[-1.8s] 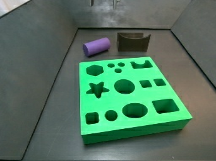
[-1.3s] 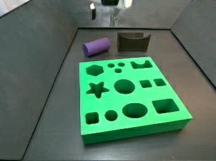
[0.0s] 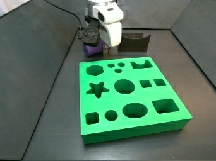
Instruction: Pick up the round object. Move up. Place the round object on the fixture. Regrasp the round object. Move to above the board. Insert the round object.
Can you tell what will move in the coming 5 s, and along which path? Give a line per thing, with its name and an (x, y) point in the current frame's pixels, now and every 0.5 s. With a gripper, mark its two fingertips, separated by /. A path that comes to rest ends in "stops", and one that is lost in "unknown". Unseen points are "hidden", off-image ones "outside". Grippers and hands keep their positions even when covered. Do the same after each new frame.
purple cylinder: (97, 47) (97, 47) (97, 46) (97, 38) (97, 27) (96, 11) (100, 1) (110, 0) (120, 0) (127, 0) (132, 0)
gripper: (106, 53)/(100, 48) (105, 52)/(101, 48) (105, 52)/(101, 48) (106, 45)/(101, 41) (106, 33)/(101, 30) (106, 18)/(101, 15) (110, 5)/(103, 3) (121, 2)/(112, 1) (130, 2)/(120, 2) (131, 2)/(121, 3) (136, 2)/(126, 2)

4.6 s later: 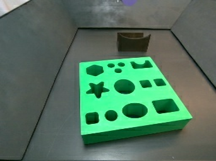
purple cylinder: (128, 0) (133, 0) (135, 3) (134, 14) (134, 26) (134, 29) (134, 33) stops
gripper: (132, 2)/(122, 3) (137, 2)/(127, 2) (140, 6)/(130, 5) (137, 23)/(128, 23) (137, 38)/(128, 38) (141, 40)/(125, 40) (144, 31)/(125, 31) (147, 17)/(126, 16) (152, 7)/(128, 5) (155, 2)/outside (154, 2)/outside

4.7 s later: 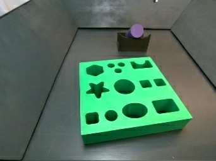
purple cylinder: (134, 33) (134, 33) (134, 33) (134, 33) (134, 33) (134, 33) (134, 33) (134, 32) (134, 32) (135, 15) (135, 0)
gripper: (155, 2)/outside (153, 2)/outside outside outside outside (145, 14)/(124, 12) (143, 28)/(123, 28) (143, 36)/(123, 36) (138, 32)/(129, 32) (139, 18)/(130, 18) (140, 0)/(130, 0)

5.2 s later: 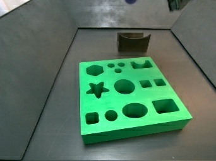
purple cylinder: (134, 0) hidden hidden hidden hidden hidden (120, 2) (127, 11) (128, 26) (129, 41) (130, 53)
gripper: outside outside outside outside outside outside outside outside (139, 19)/(118, 18) (141, 38)/(121, 37) (141, 51)/(123, 51)

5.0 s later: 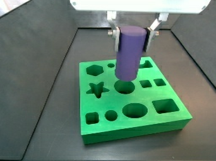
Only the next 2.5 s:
purple cylinder: (130, 53) (131, 59) (131, 65) (129, 70) (128, 75) (127, 81)
gripper: (141, 51)/(123, 51) (142, 56)/(124, 56) (141, 62)/(125, 62) (138, 69)/(123, 69) (136, 78)/(122, 78) (135, 80)/(121, 81)

